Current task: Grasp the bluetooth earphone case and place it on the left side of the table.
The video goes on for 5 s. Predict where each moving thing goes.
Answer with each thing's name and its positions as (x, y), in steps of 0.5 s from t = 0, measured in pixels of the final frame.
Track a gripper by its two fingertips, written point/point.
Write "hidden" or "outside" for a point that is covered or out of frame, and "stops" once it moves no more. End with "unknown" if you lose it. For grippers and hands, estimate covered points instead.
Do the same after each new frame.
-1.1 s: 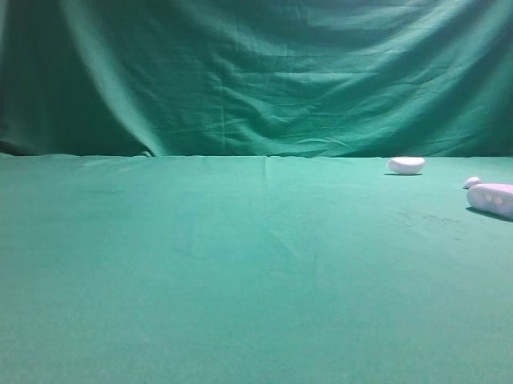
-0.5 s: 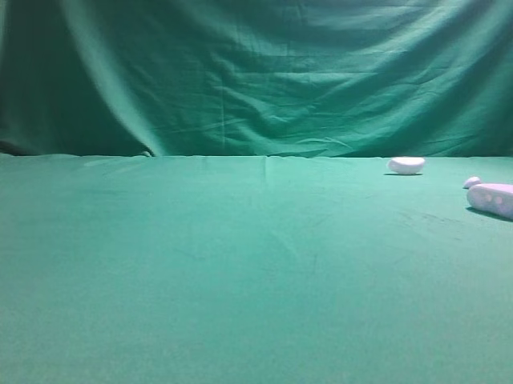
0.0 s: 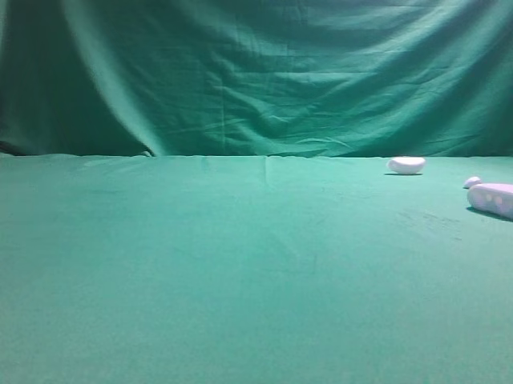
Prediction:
white earphone case: (495, 200) (495, 200) (495, 200) (495, 200) (495, 200) (495, 200) (494, 200) (492, 201) (431, 96) (168, 82) (37, 183)
black robot gripper: outside outside outside outside (504, 172)/(511, 169) (480, 207)/(511, 202) (468, 206)/(511, 202) (481, 214)/(511, 207) (406, 104)/(456, 94) (145, 88)/(194, 91) (10, 185)/(80, 183)

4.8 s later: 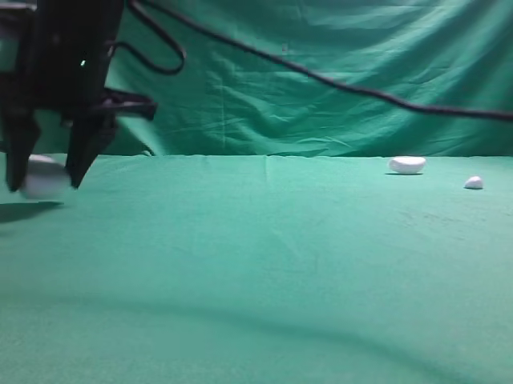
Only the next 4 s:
white earphone case: (42, 178) (25, 193) stops
black robot gripper: (14, 190)/(75, 187) (1, 175)/(91, 174) outside outside outside outside outside outside outside

